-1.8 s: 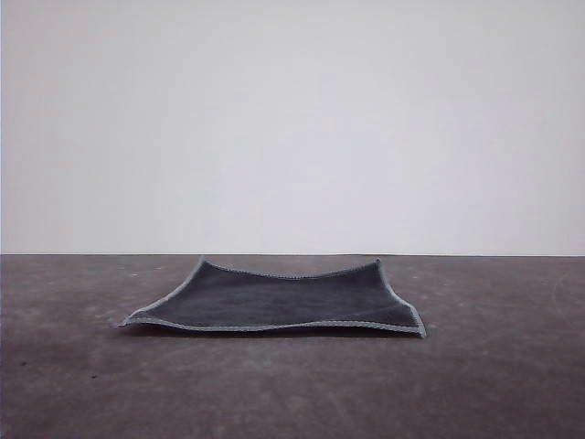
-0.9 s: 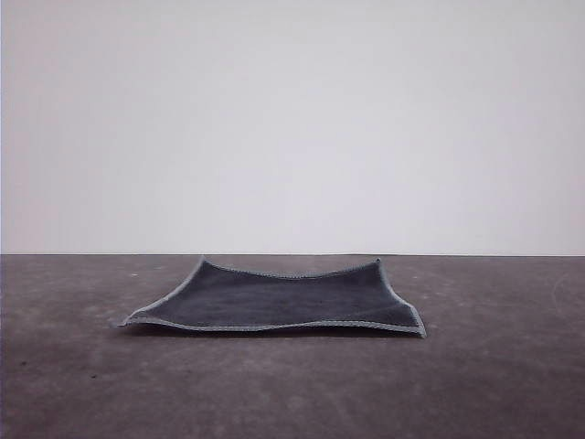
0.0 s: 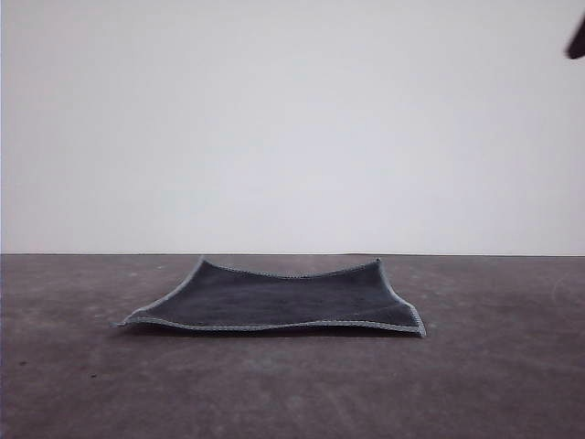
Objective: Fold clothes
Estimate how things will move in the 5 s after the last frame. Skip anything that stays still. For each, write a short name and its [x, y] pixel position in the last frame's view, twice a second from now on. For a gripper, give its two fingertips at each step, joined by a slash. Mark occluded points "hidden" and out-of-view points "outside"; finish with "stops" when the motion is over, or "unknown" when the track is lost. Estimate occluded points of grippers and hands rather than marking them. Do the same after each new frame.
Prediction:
robot's left gripper: outside [53, 142]/[53, 142] [45, 149]/[72, 130] [107, 149]/[130, 128] [176, 210]/[196, 192] [184, 251]/[204, 236] [186, 267]/[206, 253] [192, 278]/[212, 263] [214, 278]/[233, 263] [227, 269]/[227, 268] [221, 281]/[221, 281]
robot's right gripper: [569, 49]/[569, 49] [531, 156]/[531, 156] [503, 143]/[543, 160] [467, 156]/[504, 174] [422, 198]/[453, 218] [385, 215]/[413, 235] [366, 247]/[393, 266] [361, 256]/[387, 276] [353, 258]/[379, 276] [360, 273]/[362, 275] [356, 260]/[356, 260]

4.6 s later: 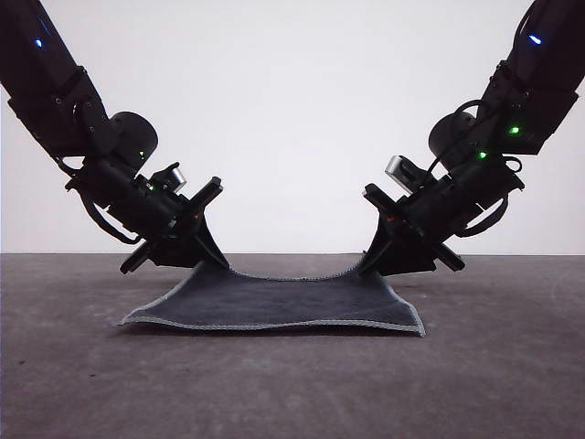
robot's left gripper: [227, 269]/[228, 268] [220, 282]/[220, 281] [213, 236]/[213, 235] [208, 255]/[209, 254] [193, 255]/[193, 255] [178, 264]/[179, 263] [171, 267]/[171, 266] [162, 273]/[178, 261] [175, 264]/[176, 264] [147, 237]/[147, 237] [98, 127]/[98, 127]
robot's right gripper: [360, 273]/[362, 275] [357, 261]/[358, 261] [369, 279]/[369, 279] [379, 265]/[380, 265] [383, 270]/[384, 270] [381, 275]/[382, 275] [390, 276]/[391, 277] [379, 262]/[408, 291] [394, 274]/[394, 274] [411, 213]/[411, 213] [464, 114]/[464, 114]

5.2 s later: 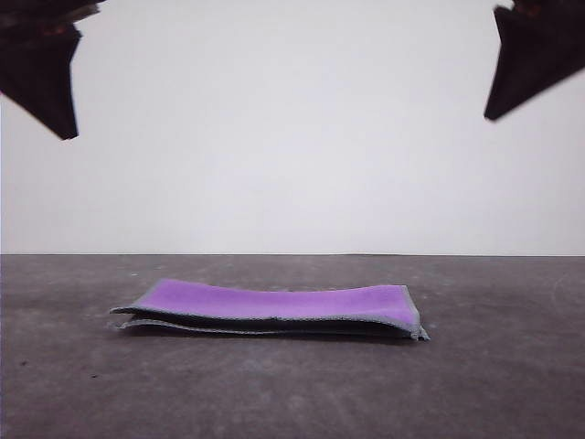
purple and dark grey cloth: [274, 309] [274, 309] [274, 309] [274, 309] [272, 308] [259, 303] [240, 297] [228, 295] [215, 292] [207, 292] [207, 294]
robot's left gripper: [71, 135]/[72, 135] [10, 179]/[10, 179] [14, 177]/[14, 176] [14, 176]/[15, 176] [18, 174]/[19, 174] [18, 174]/[19, 174] [18, 174]/[19, 174] [19, 173]/[19, 173] [20, 172]/[21, 172] [26, 169]/[26, 168] [26, 169]/[26, 168]
robot's right gripper: [484, 115]/[484, 115] [460, 212]/[499, 234] [439, 225]/[480, 253] [398, 285]/[434, 321] [360, 279]/[389, 317] [357, 279]/[358, 279] [296, 239]/[296, 240] [229, 253]/[229, 254] [190, 259]/[190, 260] [176, 242]/[178, 245] [158, 224]/[187, 260]

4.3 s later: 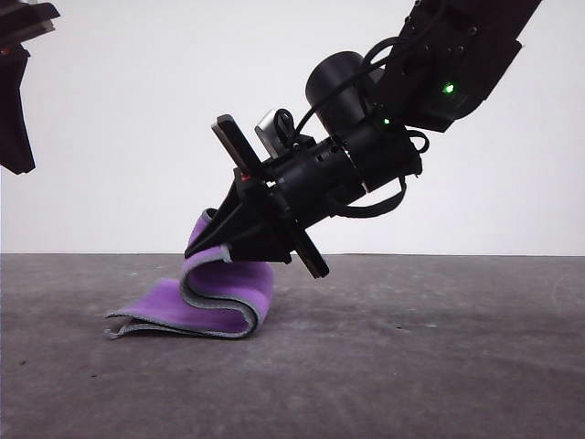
robot's left gripper: [25, 169]/[26, 169] [26, 169]/[26, 168] [26, 169]/[26, 168] [26, 169]/[26, 168] outside outside outside outside outside outside outside
robot's right gripper: [182, 256]/[183, 256] [161, 227]/[185, 256] [161, 225]/[190, 260] [312, 240]/[344, 257] [410, 169]/[444, 176] [526, 79]/[564, 79] [582, 67]/[582, 67] [579, 101]/[579, 101] [577, 111]/[577, 111] stops

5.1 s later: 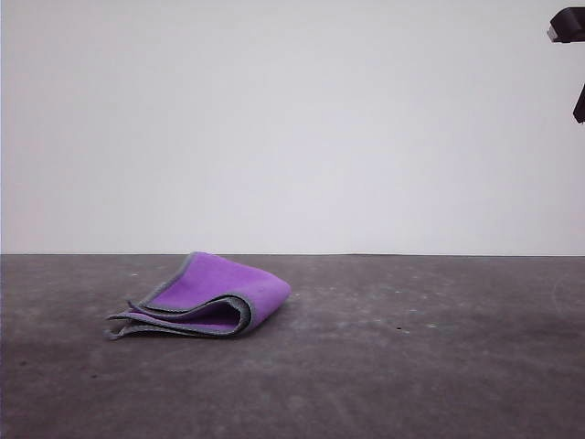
robot's right gripper: [577, 111]/[577, 111] [577, 111]/[577, 111] [577, 111]/[577, 111] outside outside outside stops

